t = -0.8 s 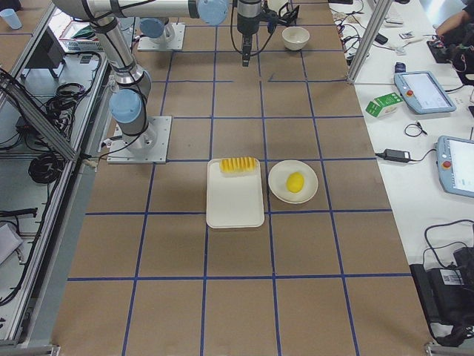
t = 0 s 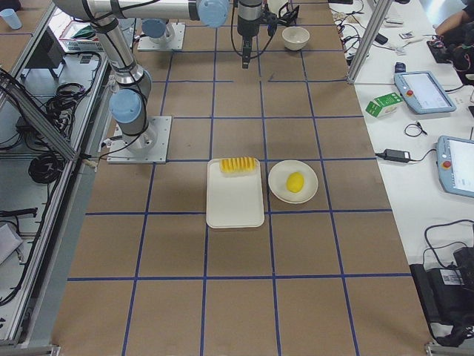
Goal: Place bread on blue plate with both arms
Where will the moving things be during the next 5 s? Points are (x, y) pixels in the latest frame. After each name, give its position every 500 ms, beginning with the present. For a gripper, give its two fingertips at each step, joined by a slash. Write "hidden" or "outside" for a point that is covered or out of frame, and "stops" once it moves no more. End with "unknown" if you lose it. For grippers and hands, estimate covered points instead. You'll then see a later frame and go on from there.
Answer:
ridged yellow bread: (238, 165) (238, 165) (238, 165) (238, 165) (238, 165) (238, 165) (240, 164) (242, 161) (245, 158) (250, 145) (254, 128)
blue plate: hidden hidden hidden (250, 1) (250, 1) (250, 1) (250, 1) hidden hidden (245, 8) (245, 24)
right gripper: (245, 69)/(245, 65) (247, 90)/(247, 86) (248, 112)/(248, 107) (250, 133)/(250, 128) (247, 149)/(247, 143) (244, 165)/(244, 157) (243, 171)/(243, 163) (246, 166)/(246, 159) (248, 161)/(248, 156) (254, 147)/(254, 142) (257, 130)/(257, 125)

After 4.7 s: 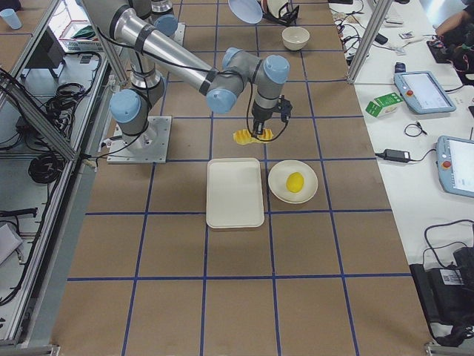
ridged yellow bread: (253, 136) (254, 121) (255, 105) (257, 91) (259, 78) (258, 69) (251, 73) (247, 75) stops
blue plate: (245, 8) (245, 38) (246, 69) (246, 76) stops
right gripper: (257, 139)/(257, 133) (258, 123)/(258, 118) (258, 107)/(258, 102) (259, 93)/(259, 88) (261, 80)/(261, 75) (260, 71)/(260, 66) (253, 74)/(253, 70) (249, 75)/(249, 71) (253, 73)/(253, 68) (257, 70)/(257, 65) (258, 70)/(258, 64)

